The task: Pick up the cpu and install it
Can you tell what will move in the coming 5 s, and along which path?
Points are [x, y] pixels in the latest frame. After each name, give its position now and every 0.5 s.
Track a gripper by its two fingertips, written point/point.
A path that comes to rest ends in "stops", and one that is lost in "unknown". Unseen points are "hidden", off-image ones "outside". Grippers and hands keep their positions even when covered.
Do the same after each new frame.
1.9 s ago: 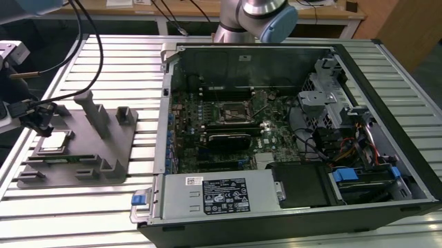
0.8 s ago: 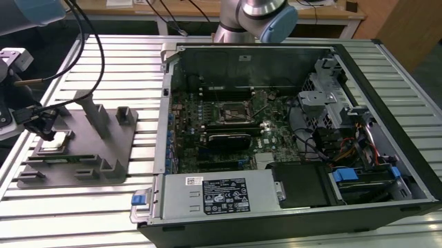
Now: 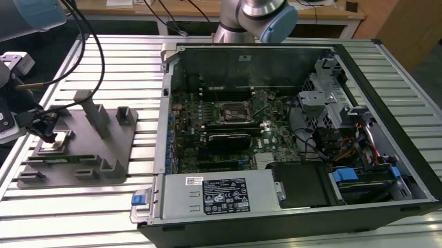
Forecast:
gripper: [51, 141]/[51, 141] [51, 141]/[51, 141] [52, 141]/[51, 141] [56, 141]/[47, 141] [61, 141]/[42, 140] [62, 140]/[40, 140] [63, 141]/[41, 141] stops

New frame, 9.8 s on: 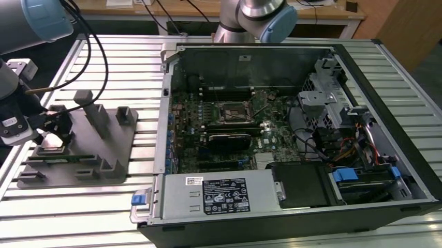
silver CPU chip: [54, 141] [54, 141] [54, 141] [53, 141] [52, 140] [52, 140] [50, 138] [49, 137] [48, 136] [46, 135] [45, 134]
gripper: [67, 141]/[42, 143] [67, 141]/[42, 143] [66, 141]/[42, 143] [65, 142]/[45, 143] [64, 141]/[44, 142] [63, 140]/[43, 141] [62, 139]/[42, 140] [61, 138]/[41, 139] [60, 137]/[39, 138] stops

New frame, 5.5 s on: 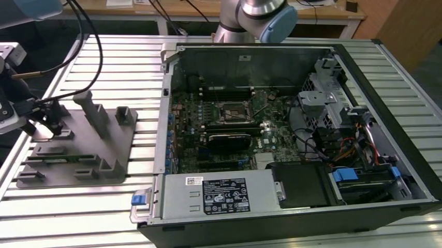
silver CPU chip: [43, 132] [42, 131] [40, 128] [37, 126] [34, 123] [30, 119] [27, 115] [23, 111] [18, 107] [14, 102] [9, 97]
gripper: [57, 133]/[36, 134] [55, 132]/[34, 133] [54, 130]/[32, 131] [51, 127]/[30, 128] [49, 124]/[26, 125] [46, 120]/[23, 121] [42, 116]/[19, 117] [39, 112]/[15, 113] [35, 108]/[11, 109] [32, 103]/[7, 104] [28, 99]/[3, 100]

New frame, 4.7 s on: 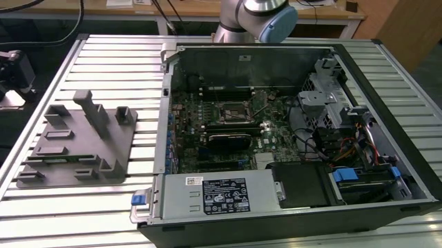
silver CPU chip: [12, 99] [8, 95] [4, 90] [1, 84] hidden hidden hidden hidden hidden hidden hidden
gripper: [30, 101]/[5, 103] [27, 97]/[1, 98] [23, 92]/outside [19, 87]/outside [15, 81]/outside [10, 75]/outside [5, 70]/outside outside outside outside [3, 61]/outside

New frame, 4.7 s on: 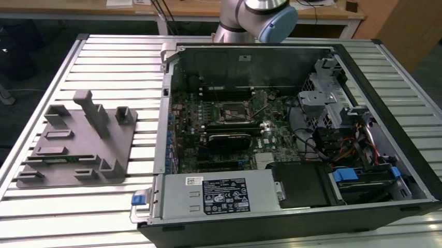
silver CPU chip: hidden hidden [1, 61] [4, 61] [8, 60] [13, 60] [19, 60] [26, 60] [32, 60] [40, 60] [47, 60]
gripper: outside [5, 61]/outside [13, 61]/outside [19, 61]/outside [26, 61]/outside [33, 61]/[4, 62] [39, 61]/[10, 62] [45, 61]/[16, 62] [52, 61]/[23, 62] [58, 61]/[30, 62] [65, 61]/[37, 62]

